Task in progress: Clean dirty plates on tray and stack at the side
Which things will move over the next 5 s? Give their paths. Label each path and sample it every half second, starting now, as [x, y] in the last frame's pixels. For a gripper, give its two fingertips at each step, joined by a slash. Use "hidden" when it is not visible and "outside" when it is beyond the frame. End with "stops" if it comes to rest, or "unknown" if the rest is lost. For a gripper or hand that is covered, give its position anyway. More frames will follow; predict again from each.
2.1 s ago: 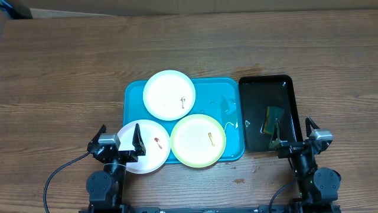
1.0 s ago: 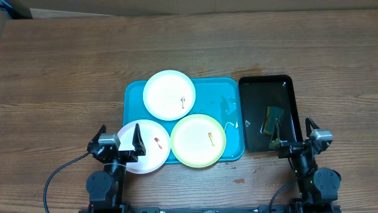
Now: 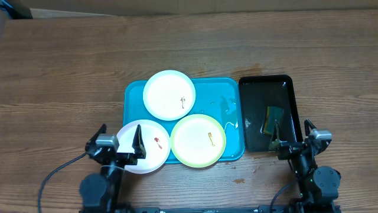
yellow-green plate: [198, 141] [198, 141] [198, 141] [198, 141] [198, 141] [199, 141] [202, 141] [206, 136] [207, 129] [207, 130] [206, 133]
robot's left gripper: [106, 125]/[138, 126] [109, 129]/[142, 129] [137, 121]/[153, 120] [168, 129]/[184, 130] [170, 129]/[186, 131] [171, 129]/[185, 130] [176, 132]/[184, 132] [178, 133]/[183, 133] [175, 134]/[184, 134] [175, 136]/[182, 136] [179, 135]/[179, 135]
robot's right gripper: [276, 123]/[306, 121] [288, 111]/[322, 114] [275, 105]/[304, 112] [265, 112]/[290, 119] [264, 110]/[288, 116] [268, 116]/[283, 119] [268, 116]/[283, 119] [263, 114]/[288, 119] [274, 133]/[276, 134] [267, 120]/[284, 124] [278, 126]/[278, 126]

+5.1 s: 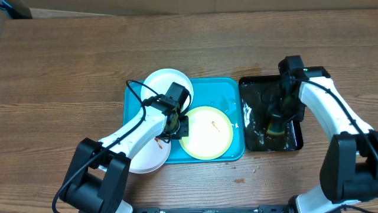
green and yellow sponge: [277, 122] [277, 128] [269, 128] [236, 125] [216, 122] [220, 125] [222, 126] [215, 130] [223, 110] [271, 109] [272, 118]
robot's right gripper: [278, 121]/[278, 121] [278, 129]/[278, 129] [274, 129]/[274, 129] [237, 123]/[237, 123] [213, 121]/[213, 121] [222, 122]/[222, 122] [220, 126]/[220, 126] [212, 132]/[212, 132] [212, 111]/[212, 111] [274, 104]/[274, 104] [271, 118]/[273, 118]

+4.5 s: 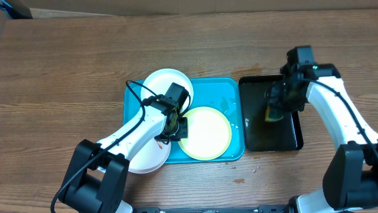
yellow-green plate: [204, 133] [202, 131] [204, 131] [207, 132] [207, 133] [204, 129] [206, 113] [216, 103] [215, 101] [170, 97] [117, 93]
green and yellow sponge: [275, 109] [272, 119] stops
robot's left gripper: [178, 138]/[178, 138] [175, 132]/[175, 132] [178, 133]/[181, 133] [177, 133]/[184, 133] [182, 134]/[182, 134] [178, 126]/[178, 126] [182, 105]/[182, 105] [202, 99]/[202, 99] [201, 96]/[201, 96] [143, 76]/[143, 76] [52, 92]/[52, 92]
robot's right gripper: [274, 105]/[274, 105] [271, 118]/[274, 119] [266, 117]/[278, 120] [259, 115]/[285, 120] stops

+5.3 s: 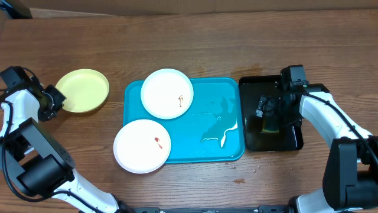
white plate: [167, 93] [167, 93] [167, 93] [168, 94] [171, 95] [177, 97] [181, 98] [182, 98] [186, 100] [189, 103] [191, 105]
robot's left gripper: [61, 104]/[61, 104] [64, 91]/[79, 76] [128, 83]/[149, 81] [137, 91]/[155, 92] [147, 100]/[161, 99] [149, 98]/[164, 97] [156, 98]/[171, 98] [155, 98]/[172, 98] [158, 98]/[169, 98] [163, 98]/[164, 98] [166, 100]/[176, 100]
robot's right gripper: [259, 114]/[285, 120] [259, 114]/[285, 120] [259, 114]/[285, 120] [259, 114]/[285, 120] [259, 114]/[285, 120] [260, 115]/[281, 120] [267, 128]/[271, 128] [258, 121]/[278, 124] [260, 120]/[278, 123] [271, 124]/[272, 124] [263, 121]/[278, 124]

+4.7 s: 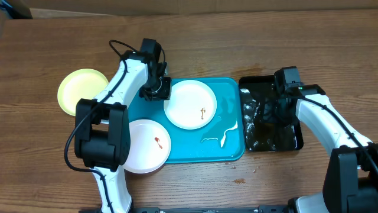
green and yellow sponge: [271, 114] [269, 117] [261, 111] [251, 103] [241, 95] [230, 100] [219, 105] [207, 111] [197, 106] [208, 100] [247, 101]
robot's left gripper: [161, 98]/[170, 98] [168, 99]/[178, 100] [171, 104]/[172, 104] stops
robot's right gripper: [272, 120]/[273, 120] [260, 114]/[279, 116] [273, 116]/[273, 116] [272, 110]/[272, 110] [243, 92]/[243, 92] [210, 92]/[210, 92] [213, 97]/[214, 97] [210, 108]/[210, 108] [206, 109]/[206, 109] [193, 96]/[193, 96] [258, 101]/[258, 101]

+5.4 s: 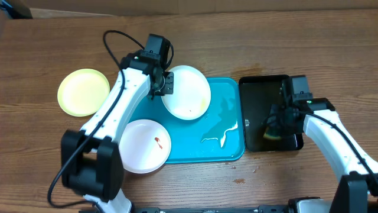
white plate: [185, 92] [182, 97] [191, 86] [191, 83] [164, 83] [98, 87] [64, 91] [77, 93] [83, 92] stops
robot's left gripper: [161, 89]/[162, 89] [159, 89]/[159, 90] [173, 81]/[173, 81] [173, 77]/[173, 77] [171, 80]/[172, 80] [85, 87]/[86, 87] [32, 110]/[33, 109] [54, 105]/[56, 102] [72, 122]/[92, 101] [95, 145]/[125, 130] [106, 153]/[130, 139]
robot's right gripper: [275, 123]/[276, 123] [261, 119]/[288, 126] stops

